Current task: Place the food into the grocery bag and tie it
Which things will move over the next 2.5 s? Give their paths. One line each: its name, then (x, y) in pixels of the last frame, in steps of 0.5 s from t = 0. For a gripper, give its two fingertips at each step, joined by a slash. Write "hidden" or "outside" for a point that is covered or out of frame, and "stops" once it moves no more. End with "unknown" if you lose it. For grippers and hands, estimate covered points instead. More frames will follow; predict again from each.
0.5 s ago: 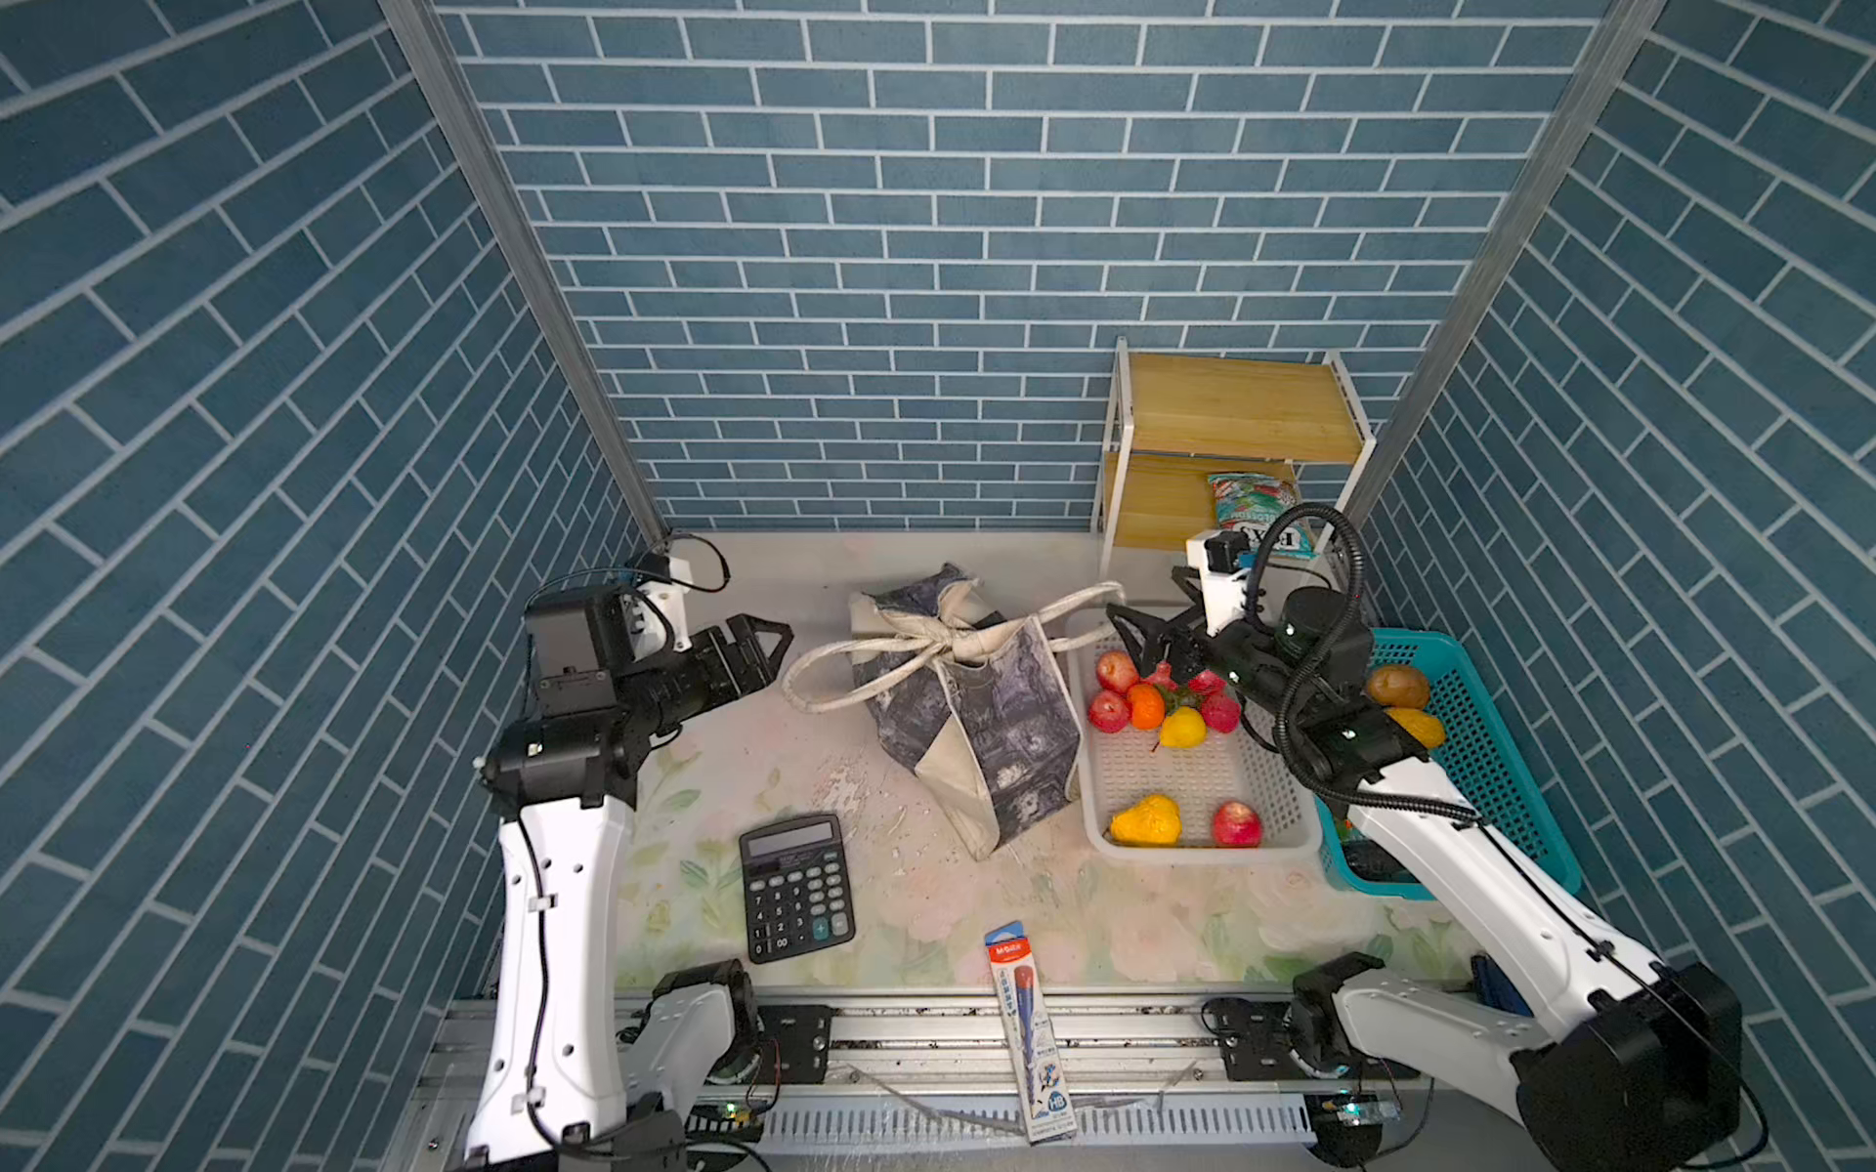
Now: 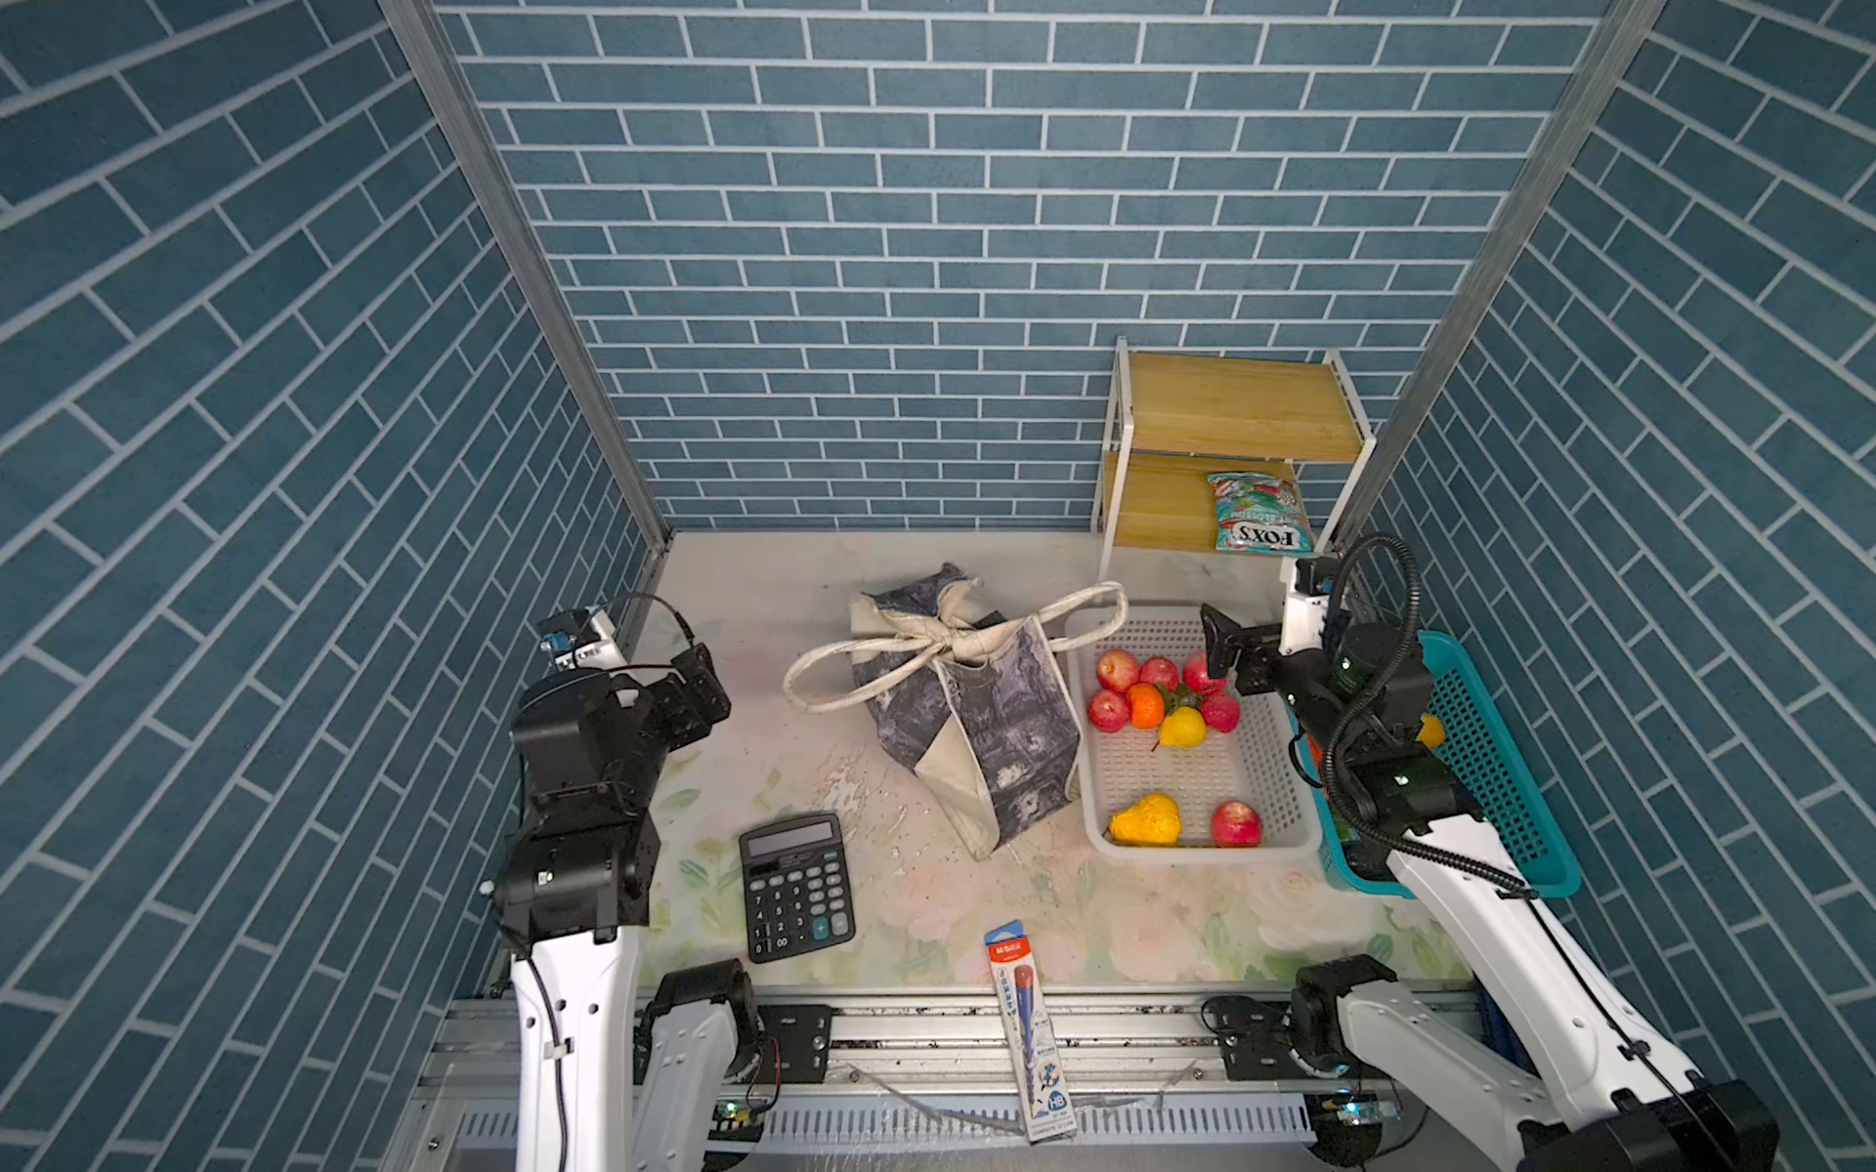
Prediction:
left gripper: (700, 645)/(724, 697) (686, 691)/(718, 735) (636, 774)/(750, 730) (657, 749)/(768, 724) (677, 725)/(786, 718) (698, 700)/(803, 712)
right gripper: (1205, 609)/(1225, 627) (1243, 694)/(1263, 691) (1257, 686)/(1281, 680) (1258, 678)/(1284, 676) (1259, 670)/(1287, 672) (1260, 662)/(1290, 668)

